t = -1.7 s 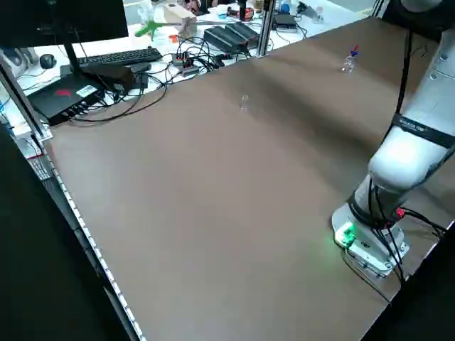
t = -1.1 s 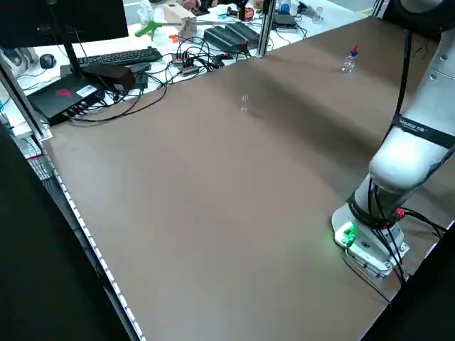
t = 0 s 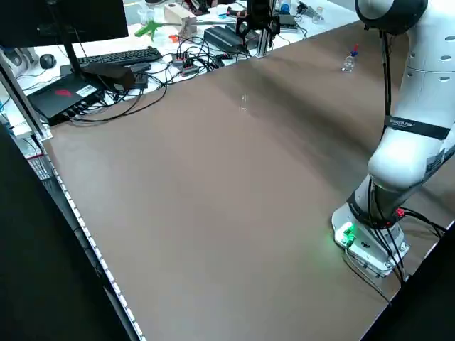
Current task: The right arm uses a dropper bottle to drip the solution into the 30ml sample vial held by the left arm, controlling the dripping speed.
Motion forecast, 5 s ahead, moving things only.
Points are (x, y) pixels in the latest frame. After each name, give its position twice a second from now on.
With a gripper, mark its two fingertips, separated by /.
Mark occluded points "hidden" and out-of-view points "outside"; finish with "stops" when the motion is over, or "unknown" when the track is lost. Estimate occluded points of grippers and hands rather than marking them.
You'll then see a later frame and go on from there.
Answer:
left gripper: (243, 47)/(271, 44) (239, 53)/(262, 55) (234, 60)/(253, 66) (233, 73)/(248, 81) (234, 88)/(248, 95) (236, 98)/(248, 105) (237, 102)/(250, 109) (238, 103)/(248, 108) stops
right gripper: (365, 29)/(380, 35) (360, 34)/(375, 39) (355, 38)/(369, 44) (352, 42)/(365, 47) (352, 44)/(362, 48) (353, 45)/(361, 48) stops

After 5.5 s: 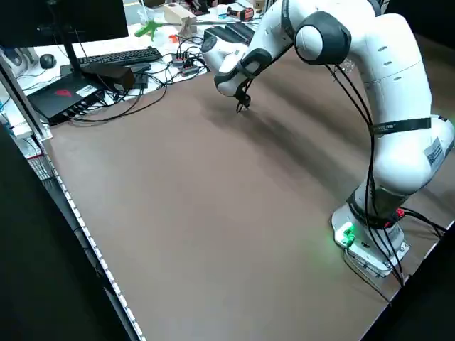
clear glass sample vial: (245, 102) (256, 92) (267, 82) (284, 73) (300, 66) (309, 62) (314, 61) (319, 61) stops
glass dropper with red bulb: hidden hidden hidden (357, 45) (359, 40) (360, 34) (359, 32) (359, 30) (358, 29) (356, 29) (352, 30)
left gripper: (242, 103)/(247, 107) (253, 92)/(259, 96) (264, 82)/(270, 85) (281, 74)/(287, 77) (296, 67)/(302, 70) (306, 65)/(312, 67) (311, 64)/(317, 67) (315, 64)/(322, 67) stops
right gripper: (355, 45)/(358, 48) (355, 45)/(359, 47) (355, 45)/(359, 47) (358, 36)/(362, 38) (361, 27)/(366, 30) (363, 22)/(368, 24) (363, 20)/(368, 22) (363, 18)/(368, 20) (363, 17)/(368, 20) (361, 17)/(366, 20) (358, 17)/(362, 20)

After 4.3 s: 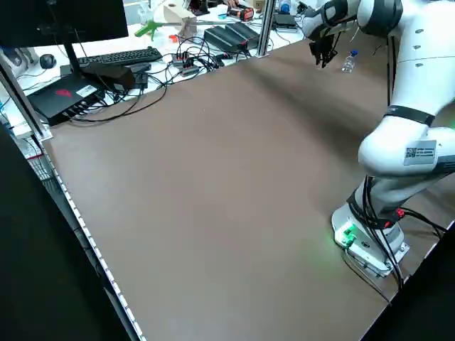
glass dropper with red bulb: (358, 29) (354, 30) (349, 30) (347, 31) stops
right gripper: (363, 17)/(368, 20) (359, 17)/(364, 20) (356, 18)/(360, 20) (354, 18)/(358, 21) stops

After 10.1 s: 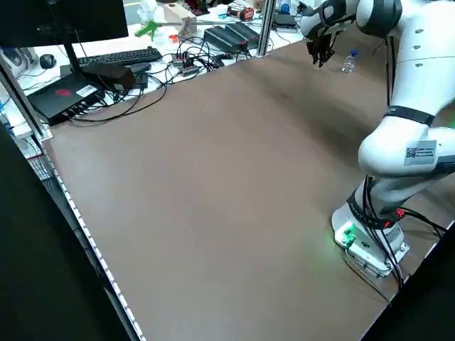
clear glass sample vial: (318, 61) (312, 61) (307, 61) (304, 61) (311, 62) (317, 62) stops
glass dropper with red bulb: (344, 32) (341, 34) (337, 37) (334, 38) stops
left gripper: (314, 63)/(320, 67) (309, 63)/(315, 67) (303, 63)/(309, 67) (300, 63)/(306, 67) (307, 64)/(313, 67) (313, 64)/(320, 68) stops
right gripper: (350, 19)/(355, 22) (346, 22)/(350, 25) (342, 25)/(346, 28) (339, 27)/(343, 30) stops

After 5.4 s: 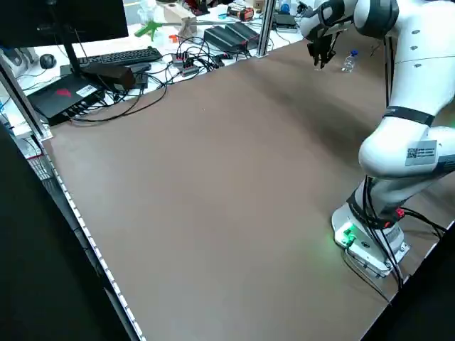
clear glass sample vial: (319, 63) (319, 63) (319, 63) (319, 63) (316, 63) (312, 63) (307, 63) (291, 73) (276, 84) (268, 91) (266, 93)
glass dropper with red bulb: (333, 39) (333, 39) (334, 39) (334, 38) (335, 34) (337, 30) (339, 25) hidden hidden hidden hidden
left gripper: (316, 65)/(321, 68) (316, 65)/(321, 68) (316, 65)/(321, 68) (316, 65)/(321, 68) (312, 64)/(318, 68) (308, 64)/(314, 68) (303, 64)/(309, 67) (287, 74)/(294, 78) (272, 84)/(278, 88) (264, 91)/(270, 94) (262, 93)/(268, 97)
right gripper: (339, 27)/(343, 30) (339, 27)/(343, 30) (339, 27)/(343, 29) (340, 26)/(343, 29) (341, 22)/(345, 25) (343, 18)/(347, 20) (346, 13)/(349, 16) (351, 15)/(354, 17) (356, 16)/(360, 19) (359, 19)/(363, 22) (360, 21)/(365, 24)

